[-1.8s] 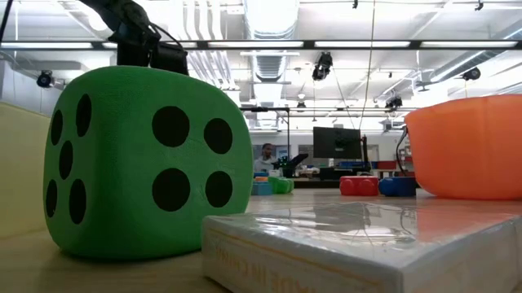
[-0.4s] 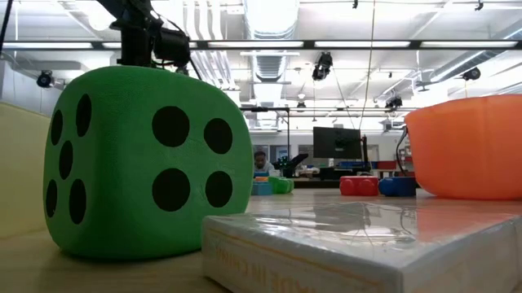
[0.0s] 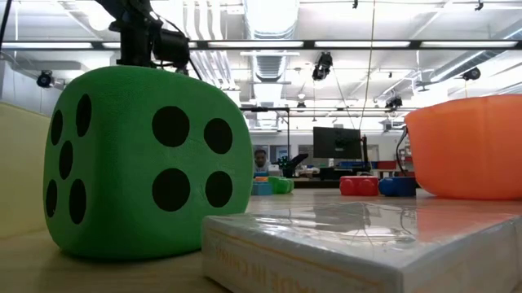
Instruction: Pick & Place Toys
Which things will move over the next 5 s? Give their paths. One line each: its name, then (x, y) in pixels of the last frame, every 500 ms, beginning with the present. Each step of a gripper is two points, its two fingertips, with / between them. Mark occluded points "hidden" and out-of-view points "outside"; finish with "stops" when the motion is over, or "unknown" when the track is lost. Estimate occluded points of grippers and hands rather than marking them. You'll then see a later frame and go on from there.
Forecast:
robot's left gripper: (138, 133)/(139, 133) (130, 139)/(130, 139) (128, 146)/(128, 146) (130, 148)/(130, 148) (138, 129)/(142, 128) (143, 89)/(155, 79) (158, 22)/outside (158, 15)/outside stops
robot's right gripper: outside outside outside outside outside outside/(333, 35) (331, 88)/(347, 104) (341, 149)/(347, 152) (343, 175)/(353, 174) (354, 193)/(359, 191) (359, 194)/(361, 193)

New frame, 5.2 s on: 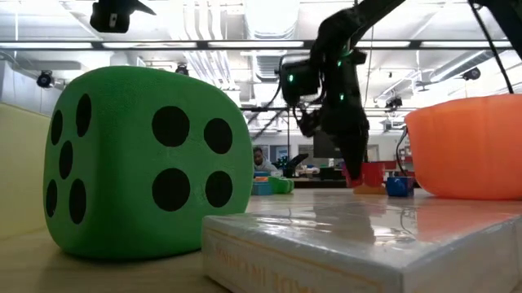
red rounded toy block: (363, 175) (348, 131) (312, 42) hidden hidden hidden hidden hidden hidden hidden (119, 54)
robot's left gripper: (158, 15)/outside (163, 15)/outside outside outside outside outside outside outside outside outside (92, 80)/(103, 70)
robot's right gripper: (356, 185)/(356, 184) (336, 135)/(336, 135) outside outside outside outside outside outside outside outside outside/(251, 8)

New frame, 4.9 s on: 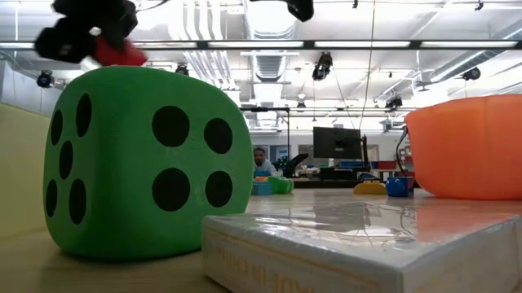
robot's left gripper: (110, 70)/(120, 59) (51, 116)/(63, 112) (34, 156)/(47, 153) (25, 158)/(38, 158) (44, 165)/(56, 166) (53, 175)/(62, 177) (67, 179)/(76, 179) (53, 179)/(64, 180) (45, 196)/(58, 197) (41, 199)/(53, 200) (32, 199)/(56, 200)

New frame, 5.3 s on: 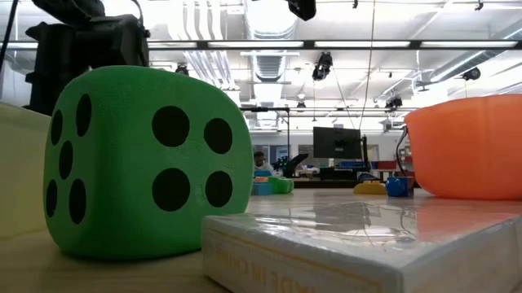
robot's left gripper: (36, 193)/(58, 194) (38, 160)/(57, 160) (137, 99)/(147, 88) (161, 121)/(169, 112) (180, 151)/(196, 136) (179, 176)/(195, 169) (173, 193)/(181, 190) (172, 194)/(177, 192) (174, 191)/(179, 189) (182, 173)/(186, 169) (182, 163)/(184, 160)
robot's right gripper: outside/(251, 5) outside/(253, 6) outside outside outside stops

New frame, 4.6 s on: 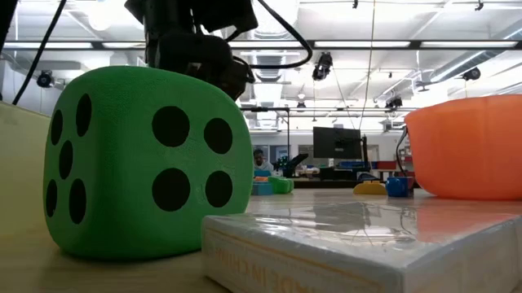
robot's left gripper: (186, 169)/(190, 166) (176, 162)/(178, 155) (185, 171)/(188, 159) (184, 175)/(175, 167) (177, 199)/(158, 201) (173, 201)/(160, 202) (174, 196)/(168, 196) (178, 191)/(175, 191) (185, 178)/(182, 178) (211, 143)/(209, 141) (214, 87)/(213, 84)

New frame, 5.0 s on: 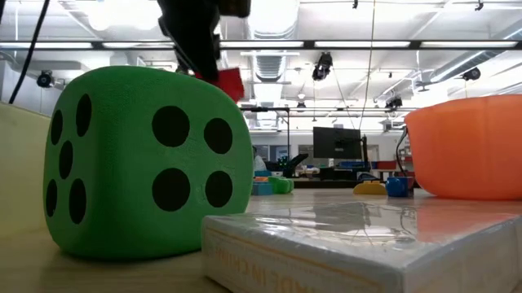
red square toy block: (219, 86) (135, 90) (84, 93) hidden hidden hidden hidden hidden hidden hidden hidden
robot's left gripper: (214, 87)/(213, 84) (148, 77)/(148, 74) (50, 124)/(53, 123) (36, 152)/(36, 151) (33, 166)/(34, 166) (24, 177)/(25, 177) (28, 177)/(29, 177) (23, 178)/(24, 176) (28, 170)/(31, 164) (58, 123)/(63, 109) (102, 77)/(110, 54)
robot's right gripper: outside outside outside outside outside outside outside outside outside outside (329, 33)/(340, 52)

